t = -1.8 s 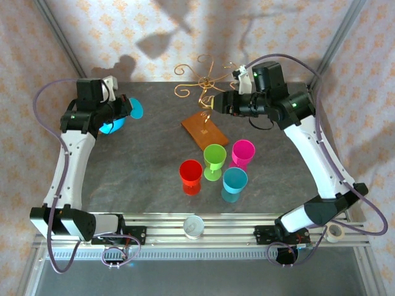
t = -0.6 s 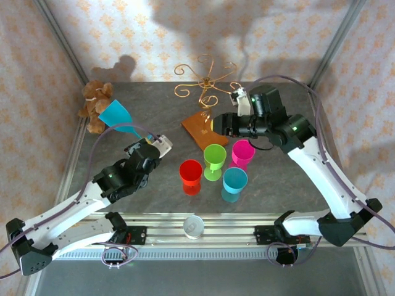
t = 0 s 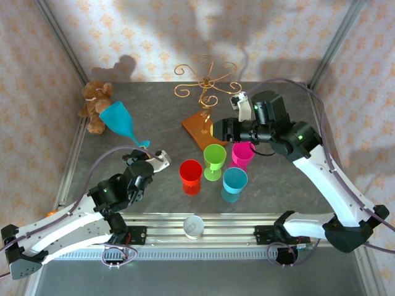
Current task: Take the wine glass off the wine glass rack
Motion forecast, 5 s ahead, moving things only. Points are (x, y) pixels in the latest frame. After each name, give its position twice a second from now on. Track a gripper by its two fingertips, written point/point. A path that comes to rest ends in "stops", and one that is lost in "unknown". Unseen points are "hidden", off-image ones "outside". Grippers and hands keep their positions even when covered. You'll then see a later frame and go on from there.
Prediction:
blue plastic wine glass: (121, 123) (121, 131) (126, 135) (135, 138) (136, 138) (139, 142) (143, 145) (151, 150) (157, 143) (167, 140) (175, 145)
robot's left gripper: (144, 148)/(144, 148) (138, 159)/(139, 159) (139, 164)/(139, 164) (143, 166)/(143, 166) (143, 165)/(143, 165) (143, 167)/(143, 167) (143, 168)/(143, 168) (144, 163)/(143, 169) (141, 158)/(140, 171) (136, 158)/(137, 171) (135, 157)/(136, 171)
robot's right gripper: (211, 129)/(220, 129) (177, 131)/(186, 126) (145, 127)/(155, 118) (132, 135)/(143, 124) (127, 139)/(136, 126) (138, 146)/(141, 139) (143, 150)/(143, 150) (149, 152)/(149, 151) (155, 146)/(155, 146) (164, 141)/(165, 140) (168, 147)/(169, 147)

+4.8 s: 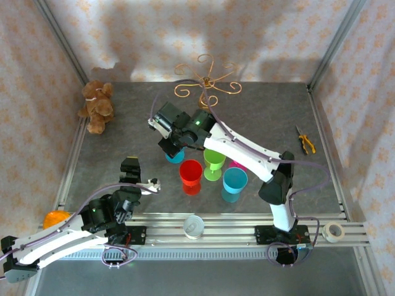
blue plastic wine glass: (175, 144) (176, 147) (177, 150) stops
robot's left gripper: (135, 157)/(136, 171) (135, 157)/(136, 171) (135, 157)/(136, 171) (134, 157)/(136, 171) (133, 157)/(135, 171) (133, 157)/(135, 171) (133, 156)/(135, 171) (135, 154)/(138, 169) (132, 138)/(145, 155) (128, 125)/(150, 138) (112, 120)/(140, 121)
robot's right gripper: (168, 145)/(168, 144) (171, 150)/(171, 150) (171, 150)/(172, 150) (171, 152)/(172, 152) (170, 153)/(172, 152) (167, 152)/(172, 149) (164, 148)/(170, 143) (172, 135)/(180, 130) (219, 137)/(228, 133) (264, 131)/(281, 133) (275, 129)/(298, 138)

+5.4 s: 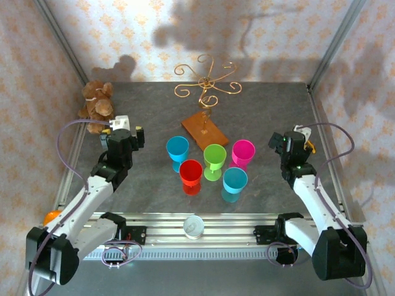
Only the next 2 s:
robot's left gripper: (110, 130)/(135, 128) (113, 137)/(135, 135) stops
robot's right gripper: (279, 136)/(301, 146) (279, 136)/(301, 145) (271, 139)/(291, 146) (269, 134)/(289, 140) (268, 134)/(289, 140)

